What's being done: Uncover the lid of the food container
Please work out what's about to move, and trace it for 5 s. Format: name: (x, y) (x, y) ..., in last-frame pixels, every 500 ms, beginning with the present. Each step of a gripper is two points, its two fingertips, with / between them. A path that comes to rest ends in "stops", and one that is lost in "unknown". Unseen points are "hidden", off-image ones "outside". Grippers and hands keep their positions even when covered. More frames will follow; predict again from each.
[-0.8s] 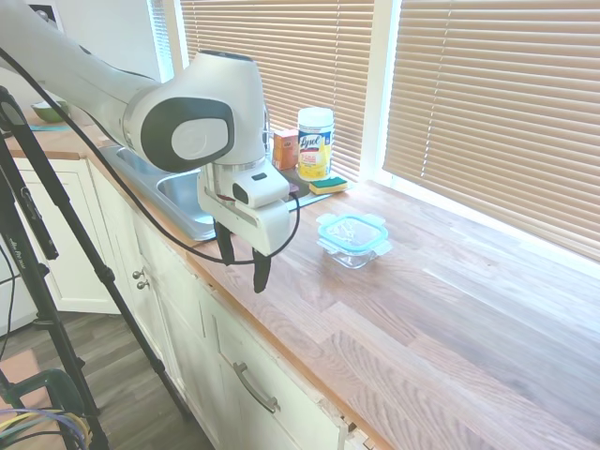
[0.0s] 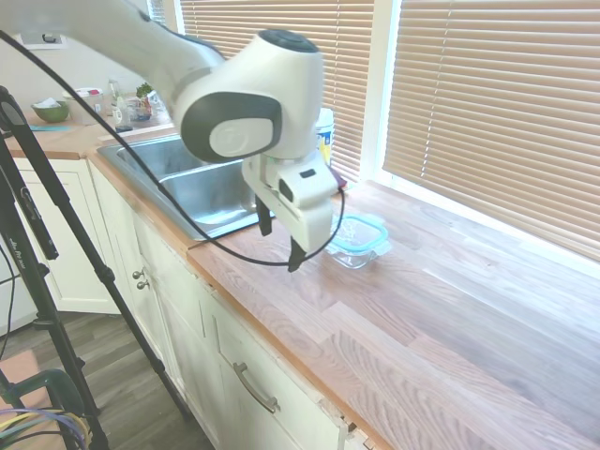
clear lid with blue rim: (353, 233) (353, 233) (353, 233) (353, 233) (353, 233) (353, 233) (353, 233) (349, 227) (345, 219) (323, 203) (276, 214)
gripper: (296, 264)/(273, 233) (353, 250)/(330, 216) (390, 259)/(370, 223) (390, 258)/(372, 224) (386, 257)/(371, 222) (383, 267)/(368, 231) (378, 263)/(367, 236) (382, 248)/(376, 233) (374, 217)/(374, 216) (333, 174)/(333, 174) (266, 188)/(266, 188)

